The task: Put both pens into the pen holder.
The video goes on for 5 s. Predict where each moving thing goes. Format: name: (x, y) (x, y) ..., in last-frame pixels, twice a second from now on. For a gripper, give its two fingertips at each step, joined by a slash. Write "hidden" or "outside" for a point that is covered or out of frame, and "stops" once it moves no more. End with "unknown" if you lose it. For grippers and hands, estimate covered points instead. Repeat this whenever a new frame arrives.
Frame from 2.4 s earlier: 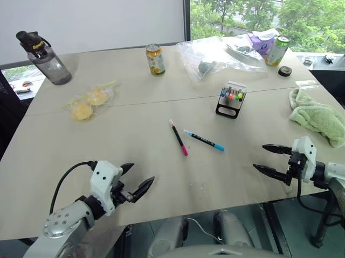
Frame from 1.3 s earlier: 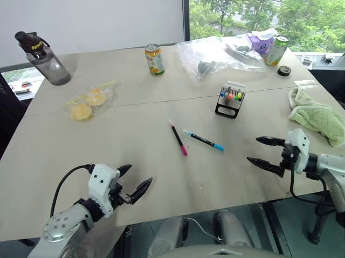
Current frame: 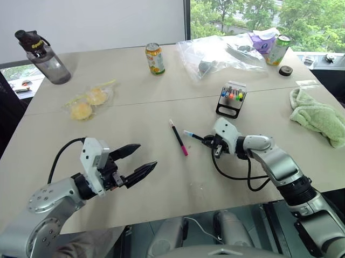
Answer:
black pen with blue caps: (204, 140) (200, 133) (187, 127) (181, 130) (181, 136) (182, 133) (183, 131) hidden hidden hidden (216, 92)
black pen with pink caps: (178, 138) (177, 138) (176, 138) (175, 139) (174, 137) (172, 137) (170, 137) stops
left gripper: (141, 145)/(157, 161) (153, 134)/(164, 145) (167, 121)/(173, 126) (177, 119)/(180, 121) (182, 125)/(184, 129) (186, 121)/(187, 126) (181, 113)/(187, 122) (163, 103)/(181, 120) (161, 101)/(179, 119) stops
right gripper: (204, 138)/(202, 142) (200, 131)/(198, 135) (190, 125)/(187, 131) (188, 126)/(185, 141) (186, 132)/(181, 157) (180, 135)/(176, 147) (183, 120)/(180, 126) (194, 85)/(191, 92) (209, 79)/(206, 85) (215, 76)/(209, 88) (220, 71)/(208, 95)

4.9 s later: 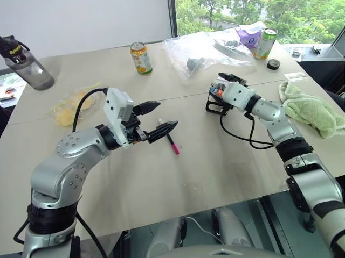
black pen with blue caps: (216, 92) (216, 92) (220, 94) (224, 95) (225, 95) (226, 95) (225, 96) hidden hidden hidden hidden
black pen with pink caps: (169, 137) (169, 137) (173, 137) (176, 135) (181, 135) (188, 135) (199, 127) (207, 117) (215, 107) (214, 84) (214, 95)
left gripper: (161, 103)/(178, 121) (160, 107)/(177, 124) (156, 119)/(176, 127) (164, 128)/(180, 128) (177, 127)/(187, 127) (190, 125)/(195, 125) (199, 119)/(203, 122) (193, 120)/(201, 127) (186, 120)/(199, 132) (178, 116)/(191, 132) (175, 116)/(188, 131)
right gripper: (218, 74)/(209, 92) (219, 63)/(203, 88) (212, 107)/(202, 132) (228, 126)/(218, 149) (229, 126)/(218, 145) (225, 124)/(213, 140) (218, 116)/(207, 126) (216, 103)/(208, 112) (214, 91)/(208, 97) (204, 71)/(201, 78) (203, 86)/(201, 92)

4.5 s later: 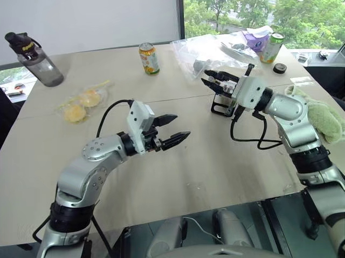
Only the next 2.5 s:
black pen with pink caps: (214, 84) (214, 95) (217, 97) stops
left gripper: (178, 116)/(191, 132) (175, 116)/(188, 131) (174, 117)/(188, 131) (165, 123)/(179, 136) (156, 129)/(171, 141) (148, 139)/(164, 151)
right gripper: (204, 71)/(201, 78) (203, 86)/(201, 92) (205, 88)/(203, 94) (213, 100)/(209, 112) (221, 111)/(214, 131) (229, 126)/(221, 148)

